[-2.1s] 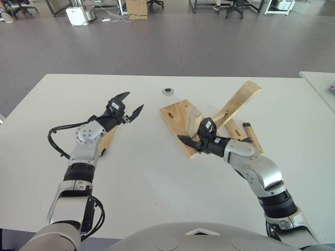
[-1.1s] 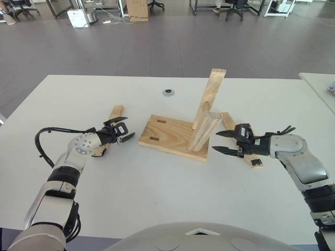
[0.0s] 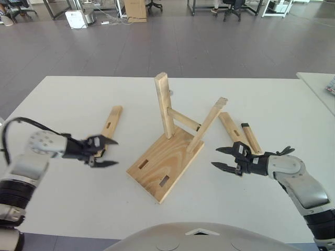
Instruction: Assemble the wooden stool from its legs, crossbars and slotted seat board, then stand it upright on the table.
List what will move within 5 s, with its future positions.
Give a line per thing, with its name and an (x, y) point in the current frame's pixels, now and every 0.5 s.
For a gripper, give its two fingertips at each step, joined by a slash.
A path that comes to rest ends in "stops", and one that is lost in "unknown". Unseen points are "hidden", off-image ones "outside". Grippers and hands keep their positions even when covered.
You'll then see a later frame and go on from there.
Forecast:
wooden seat board with two legs and crossbar: (176, 144) (169, 125) stops
wooden crossbar with black tip: (253, 139) (253, 139) (253, 139) (253, 139) (253, 139) (253, 141) (251, 97) (230, 34) (197, 49) (189, 62) (125, 12)
left gripper: (118, 144)/(118, 163) (152, 159)/(150, 179) (152, 157)/(150, 177) (151, 156)/(151, 176) (148, 156)/(150, 175) (144, 156)/(148, 173) (147, 108)/(158, 120) (168, 35)/(185, 36) (184, 30)/(198, 26) (182, 27)/(195, 28) outside
right gripper: (211, 163)/(216, 150) (191, 145)/(198, 135) (192, 155)/(199, 144) (227, 133)/(237, 126) (249, 122)/(261, 119) (248, 132)/(259, 130) (245, 96)/(257, 92) (222, 37)/(237, 29) (189, 52)/(202, 43) (180, 62)/(193, 54) (195, 59)/(212, 51)

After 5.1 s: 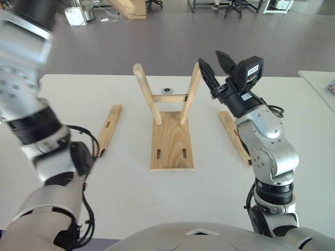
slotted wooden leg: (108, 131) (108, 131) (108, 131) (108, 131) (107, 131) (106, 135) (107, 137) (109, 138) (108, 139) (110, 138) (126, 92)
wooden crossbar with black tip: (109, 0) (84, 90) (94, 107) (98, 111) (99, 111) (97, 116) (99, 119) (101, 120) (102, 121) (105, 124) (105, 75)
left gripper: outside (75, 70)/(83, 72) (85, 89)/(92, 90) (88, 94)/(95, 95) (91, 95)/(98, 95) (93, 102)/(98, 102) (96, 112)/(105, 112) (99, 123)/(114, 123) (102, 132)/(116, 135) (101, 139)/(113, 144) (112, 102)/(125, 108)
right gripper: (199, 58)/(216, 51) (212, 53)/(229, 48) (209, 54)/(227, 49) (209, 54)/(226, 50) (208, 54)/(225, 50) (209, 54)/(225, 49) (207, 54)/(224, 49) (206, 53)/(223, 48) (206, 54)/(224, 49) (207, 54)/(224, 49) (205, 40)/(222, 36)

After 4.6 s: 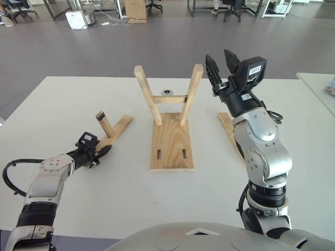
wooden seat board with two legs and crossbar: (171, 125) (171, 125) (171, 125) (171, 125) (171, 125) (171, 125) (171, 125) (171, 125) (171, 125) (167, 127) (161, 130)
slotted wooden leg: (110, 138) (130, 81) (155, 41) (190, 63) (196, 73) (199, 106) (199, 120) (200, 124) (198, 124) (194, 130) (190, 138)
wooden crossbar with black tip: (106, 125) (105, 62) (111, 16) (141, 35) (150, 50) (166, 106) (165, 124) (166, 128) (166, 129) (162, 136) (158, 143)
left gripper: (100, 140)/(112, 145) (114, 92)/(128, 98) (133, 59)/(146, 67) (161, 81)/(171, 92) (163, 92)/(171, 102) (149, 125)/(154, 132) (145, 133)/(149, 139) (135, 154)/(140, 158) (134, 158)/(139, 161) (137, 159)/(143, 163) (141, 160)/(147, 165)
right gripper: (207, 54)/(225, 49) (204, 36)/(221, 32) (203, 23)/(215, 21) (209, 27)/(205, 31) (215, 44)/(209, 44) (198, 97)/(198, 86) (195, 114)/(195, 101) (196, 118)/(196, 105) (194, 118)/(194, 106) (191, 127)/(190, 114) (187, 139)/(186, 124)

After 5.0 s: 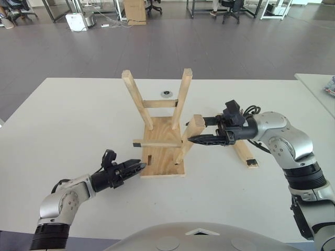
slotted wooden leg: (239, 140) (239, 140) (239, 140) (239, 140) (250, 109) (249, 62) (216, 32) (183, 41) (175, 38) (149, 47) (102, 84)
left gripper: (141, 160)/(147, 165) (140, 159)/(147, 164) (141, 159)/(148, 164) (141, 159)/(148, 164) (106, 124)/(115, 128) (93, 60)/(107, 61) (139, 0)/(155, 0) (136, 0)/(149, 0) (116, 0)/(130, 0) (99, 10)/(107, 14) (87, 43)/(84, 54)
right gripper: (187, 139)/(186, 124) (185, 167)/(187, 155) (215, 126)/(229, 116) (230, 136)/(244, 131) (245, 118)/(258, 115) (243, 72)/(257, 67) (213, 42)/(225, 30) (197, 72)/(207, 55) (201, 60)/(207, 47) (223, 27)/(226, 21) (251, 13)/(257, 10)

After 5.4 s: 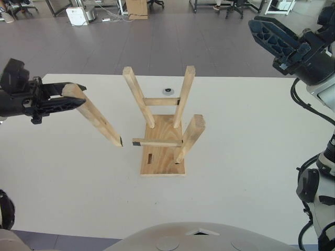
wooden seat board with two legs and crossbar: (161, 129) (161, 129) (161, 129) (162, 129) (163, 128) (174, 132) (178, 134) (185, 136) (187, 136) stops
slotted wooden leg: (189, 138) (189, 138) (189, 138) (192, 138) (192, 136) (204, 145) (209, 151) (217, 155) (224, 152) (228, 151) (228, 150)
slotted wooden leg: (93, 114) (110, 136) (112, 130) (119, 138) (124, 138) (137, 141) (142, 145) (149, 147) (157, 146) (162, 148) (162, 150)
wooden crossbar with black tip: (157, 143) (157, 143) (157, 143) (159, 142) (159, 142) (170, 148) (174, 152) (182, 155) (189, 153) (194, 153) (194, 153)
left gripper: (86, 88)/(86, 101) (104, 111)/(100, 124) (105, 105)/(100, 119) (112, 114)/(107, 129) (116, 116)/(113, 132) (134, 119)/(129, 135) (141, 125)/(137, 142) (149, 129)/(144, 146) (158, 125)/(155, 141) (163, 128)/(163, 144) (155, 142)/(157, 165)
right gripper: (249, 21)/(255, 17) (255, 37)/(262, 31) (245, 46)/(251, 40) (242, 49)/(248, 44) (243, 48)/(249, 43) (199, 79)/(208, 64) (187, 102)/(198, 87) (193, 75)/(207, 59) (194, 112)/(203, 97) (198, 101)/(208, 89) (196, 102)/(206, 89)

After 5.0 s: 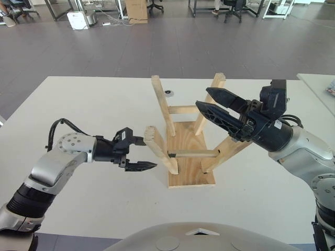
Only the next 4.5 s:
wooden seat board with two legs and crossbar: (188, 136) (190, 131) (190, 131) (191, 131) (187, 128) (185, 125) (181, 123) (183, 123) (183, 124) (180, 125)
slotted wooden leg: (228, 150) (232, 135) (232, 135) (235, 134) (233, 125) (230, 122) (211, 131) (213, 131) stops
slotted wooden leg: (162, 150) (173, 146) (173, 146) (175, 145) (181, 143) (179, 137) (150, 129) (154, 129) (159, 131) (158, 133)
wooden crossbar with black tip: (194, 153) (202, 144) (202, 144) (204, 143) (208, 138) (204, 134) (180, 135) (183, 135) (187, 136) (185, 136)
left gripper: (155, 142)/(157, 165) (138, 167)/(143, 187) (139, 170)/(150, 186) (141, 170)/(153, 184) (141, 162)/(154, 175) (140, 156)/(154, 167) (123, 142)/(140, 145) (116, 117)/(135, 120) (129, 112)/(149, 121) (131, 119)/(151, 130)
right gripper: (196, 102)/(206, 89) (194, 94)/(206, 77) (189, 100)/(205, 83) (191, 121)/(201, 105) (204, 70)/(224, 55) (235, 136)/(248, 129) (209, 152)/(221, 143) (229, 117)/(248, 113) (227, 101)/(248, 96) (220, 106)/(239, 98)

